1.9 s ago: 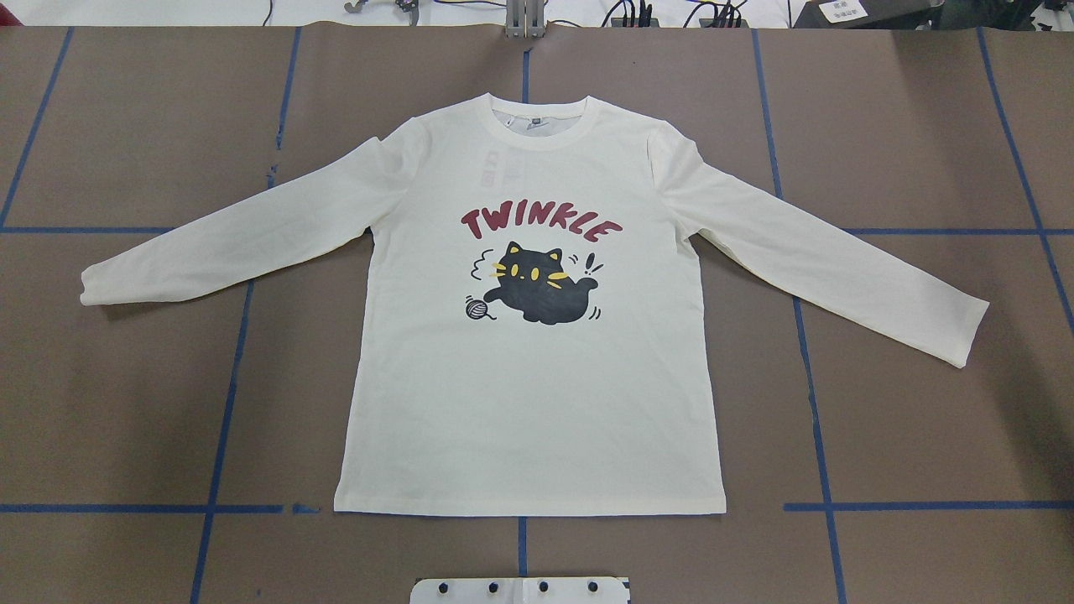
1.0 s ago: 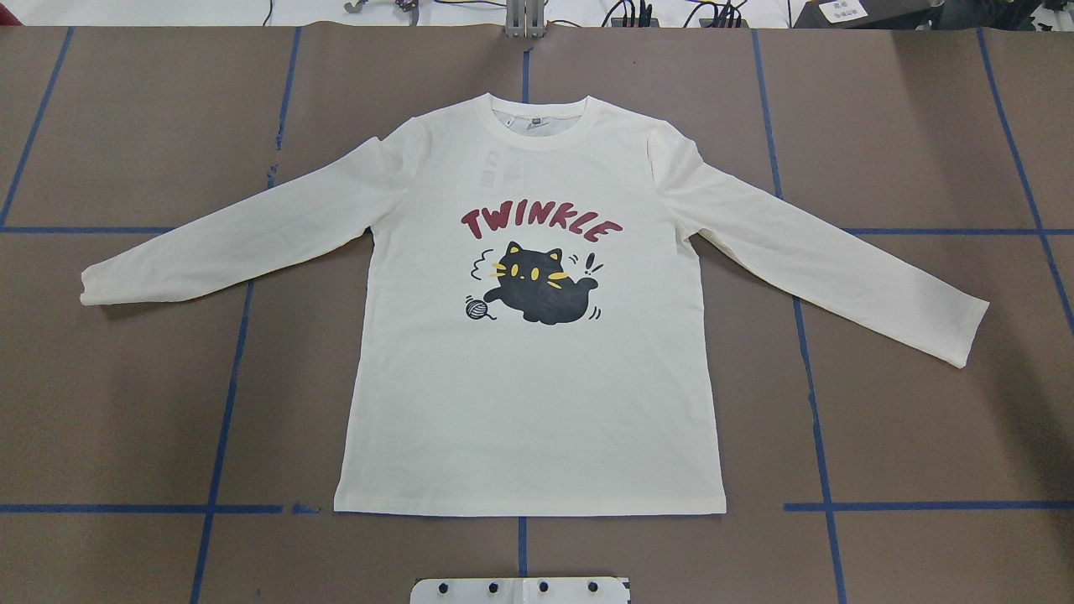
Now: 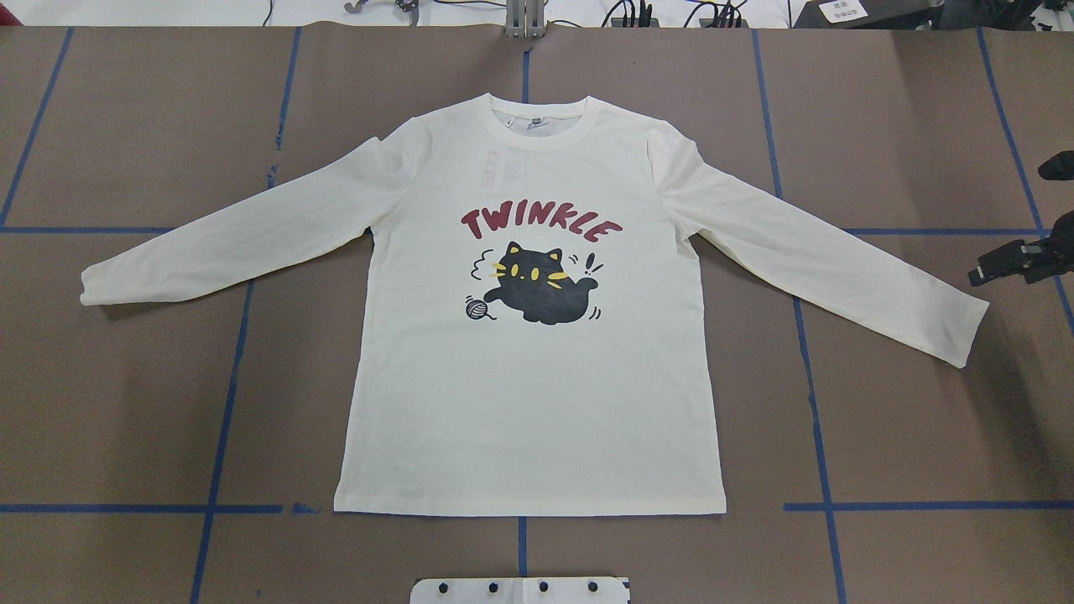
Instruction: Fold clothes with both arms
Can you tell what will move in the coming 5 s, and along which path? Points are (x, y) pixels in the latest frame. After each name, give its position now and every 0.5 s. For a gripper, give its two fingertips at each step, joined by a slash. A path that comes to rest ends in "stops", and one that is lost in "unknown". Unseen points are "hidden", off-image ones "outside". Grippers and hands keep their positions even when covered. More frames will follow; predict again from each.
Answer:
white long-sleeve shirt: (532, 304) (532, 304) (532, 304) (532, 304) (532, 304) (530, 304) (517, 304) (505, 305) stops
robot's left gripper: outside outside outside outside outside outside outside outside outside outside outside/(27, 203)
robot's right gripper: (973, 283)/(1025, 280) (965, 293)/(1011, 293) (957, 301)/(997, 303) (964, 308)/(1000, 311) (976, 309)/(977, 309) (921, 275)/(922, 275) (727, 183)/(728, 183) (509, 144)/(510, 145) (391, 182)/(392, 182) (341, 211)/(361, 218) (331, 185)/(396, 210)

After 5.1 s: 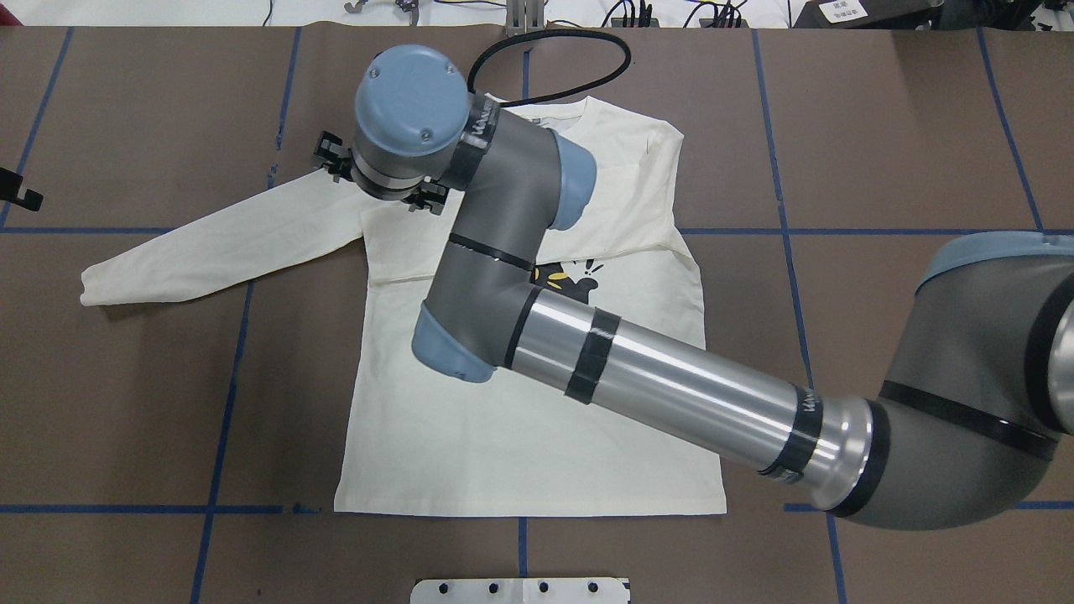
white long-sleeve shirt: (497, 305) (497, 305) (497, 305) (497, 305) (497, 305) (497, 305) (497, 305) (497, 305) (499, 305) (516, 307) (529, 310)
robot's left gripper: outside/(37, 205) (36, 230)/(88, 229) (49, 250)/(86, 249) (69, 267)/(101, 267) (76, 274)/(104, 274) (75, 276)/(103, 276) (79, 281)/(102, 282) (101, 276)/(101, 276) (152, 243)/(153, 243) (321, 177)/(322, 177) (548, 179)/(549, 179)
robot's right gripper: (348, 178)/(415, 204) (517, 138)/(579, 168) (591, 136)/(652, 166) (603, 140)/(664, 170) (606, 141)/(667, 171) (607, 141)/(668, 171) (608, 141)/(669, 171) (611, 142)/(672, 172) (639, 136)/(699, 165) (702, 143)/(763, 170) (739, 159)/(800, 186)

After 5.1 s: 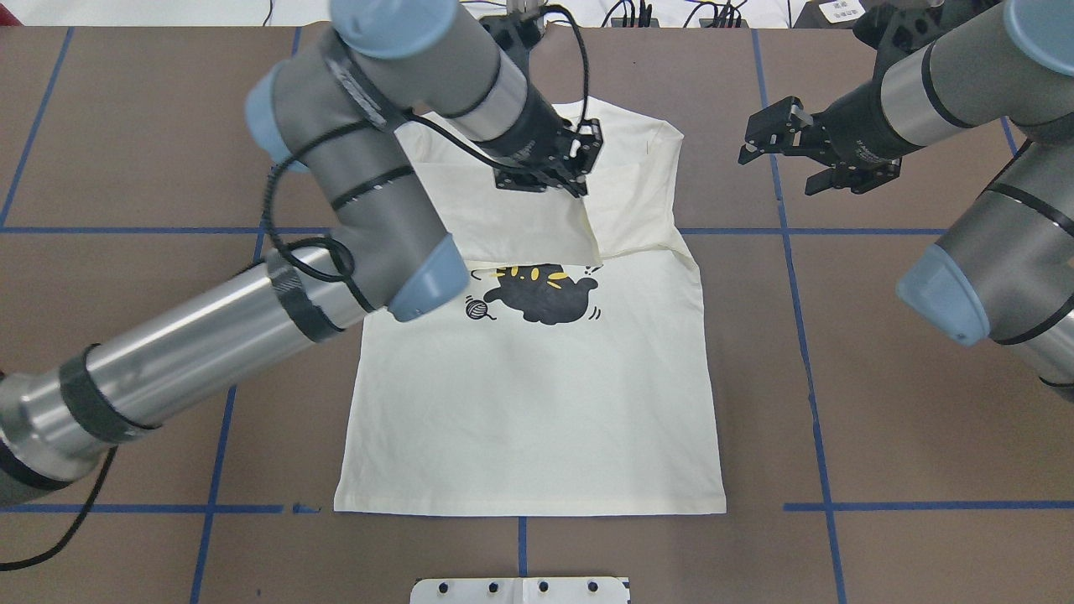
robot's left gripper: (574, 187)/(576, 187) (658, 216)/(661, 215) (645, 213)/(684, 198) (541, 234)/(583, 219) (442, 247)/(484, 235) (435, 249)/(477, 238) (437, 250)/(478, 238) (437, 250)/(478, 238) (435, 250)/(477, 238) (433, 251)/(474, 239) (385, 315)/(428, 297)
robot's right gripper: (741, 159)/(802, 187) (750, 159)/(811, 187) (763, 172)/(824, 201) (702, 255)/(762, 287) (639, 411)/(695, 447) (675, 472)/(724, 509) (697, 477)/(741, 513) (700, 490)/(739, 521) (705, 496)/(731, 515) (713, 503)/(714, 504) (711, 498)/(713, 499)

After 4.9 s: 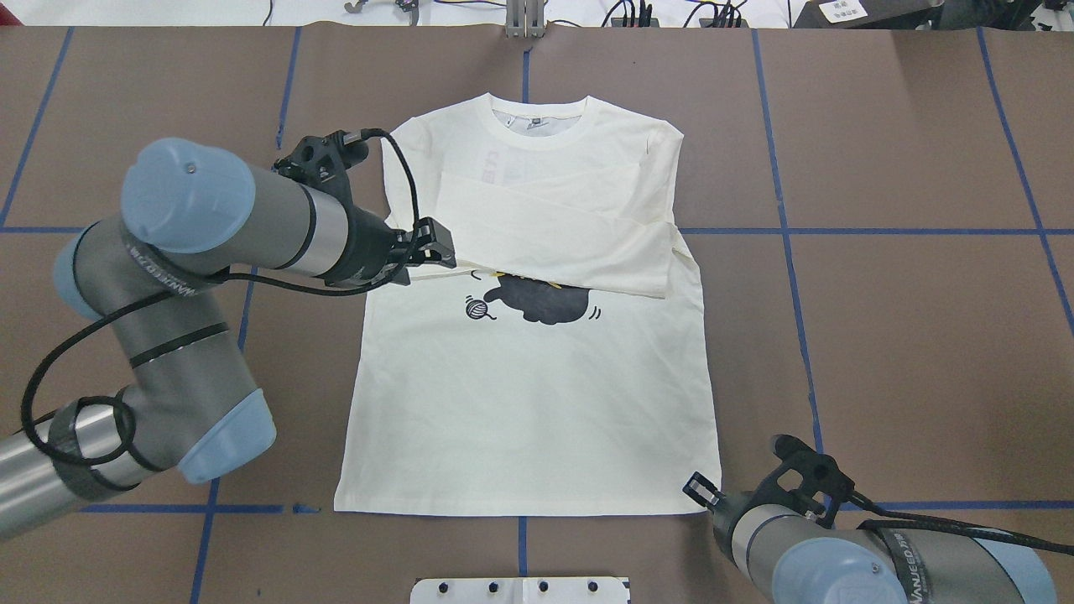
white long-sleeve shirt: (530, 310) (530, 310) (530, 310) (530, 310) (530, 310) (530, 310) (531, 313) (535, 320) (535, 298) (535, 275) (533, 255)
robot's left gripper: (394, 299)/(437, 282) (357, 432)/(399, 411) (336, 505)/(378, 483) (329, 520)/(367, 500) (332, 517)/(363, 502) (336, 511)/(356, 501) (348, 503)/(348, 503) (340, 525)/(340, 525) (349, 498)/(349, 498) (356, 321)/(356, 321) (352, 199)/(353, 199)
robot's right gripper: (711, 498)/(713, 499) (710, 497)/(711, 498) (709, 496)/(710, 497) (708, 496)/(709, 497) (709, 495)/(710, 496) (710, 494)/(711, 495) (711, 493)/(713, 494) (736, 501)/(738, 503) (734, 457)/(735, 458) (713, 301)/(715, 302) (700, 173)/(702, 174)

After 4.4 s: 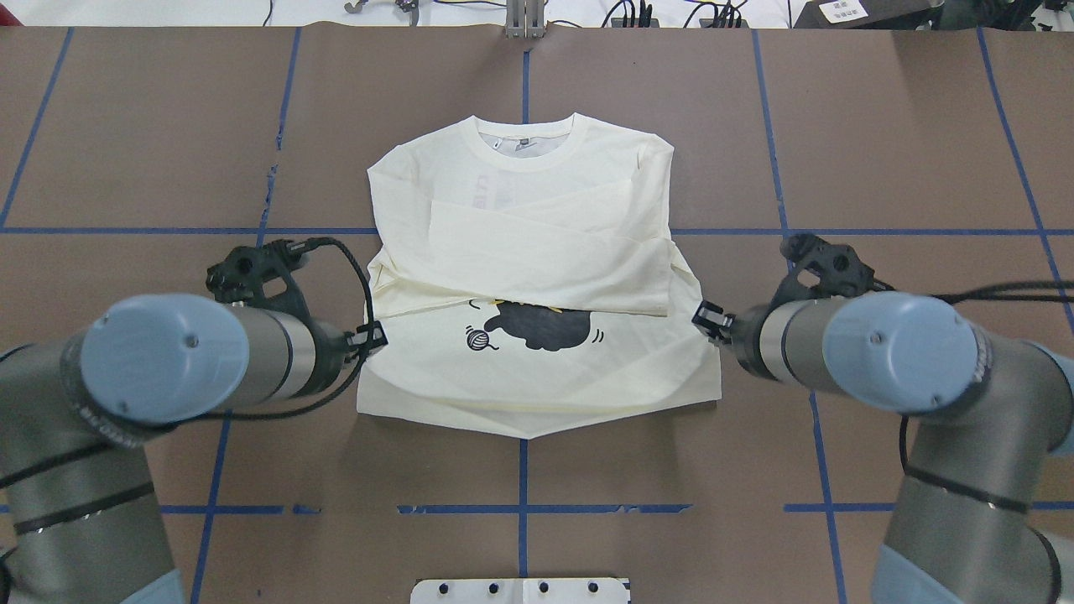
white long-sleeve shirt: (535, 280) (533, 259) (532, 239) (530, 223) (530, 221) (530, 221) (530, 221) (530, 221) (530, 221) (530, 221) (551, 243)
robot's left gripper: (359, 358)/(359, 358) (349, 218)/(350, 218) (362, 171)/(362, 171) (360, 160)/(360, 160) (358, 152)/(359, 151) (349, 148)/(369, 142) (353, 151)/(378, 142) stops
robot's right gripper: (716, 339)/(717, 340) (707, 192)/(709, 193) (684, 143)/(685, 144) (683, 143)/(685, 143) (677, 138)/(684, 141) (660, 141)/(684, 151) (680, 213)/(712, 232) (686, 253)/(722, 281) (686, 281)/(719, 307) (693, 294)/(698, 298) (714, 320)/(715, 321)

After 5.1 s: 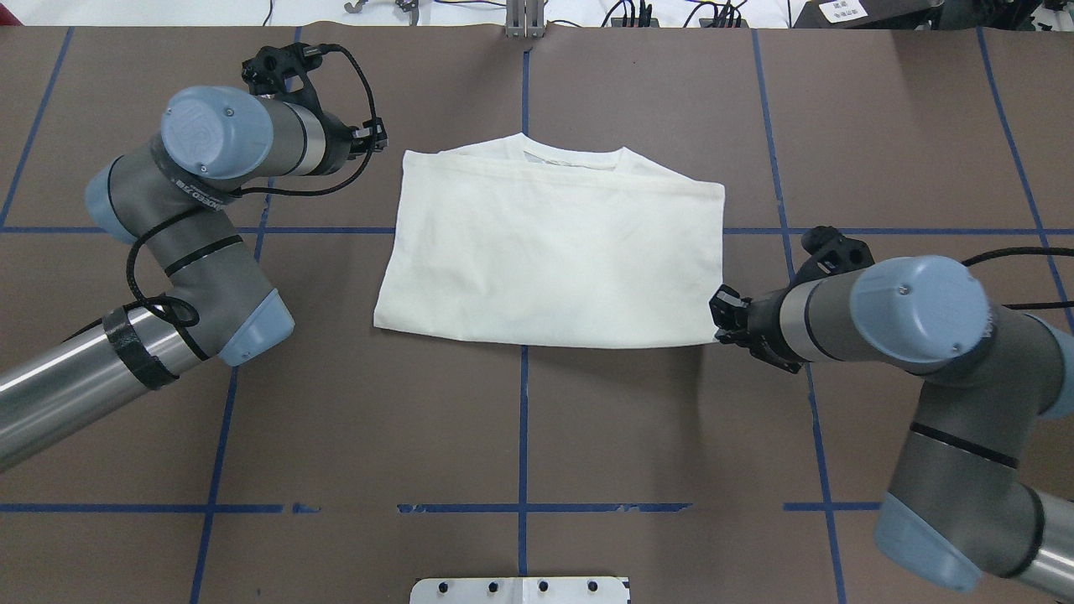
white long-sleeve shirt: (554, 247) (588, 307) (622, 367) (648, 411) (648, 411) (648, 411) (649, 411) (642, 408) (624, 400) (590, 374) (524, 300)
robot's left gripper: (355, 152)/(380, 144) (379, 167)/(404, 158) (410, 214)/(437, 198) (433, 361)/(467, 337) (441, 400)/(474, 376) (439, 378)/(469, 358) (443, 372)/(470, 355) (447, 362)/(469, 348) (436, 320)/(437, 319) (406, 253)/(408, 253) (415, 126)/(416, 125)
robot's right gripper: (721, 339)/(722, 340) (747, 598)/(752, 601) outside (686, 375)/(744, 415) (704, 242)/(761, 272) (708, 233)/(765, 262) (709, 234)/(765, 262) (709, 235)/(765, 264) (706, 234)/(762, 263) (698, 235)/(754, 263) (643, 250)/(700, 279)

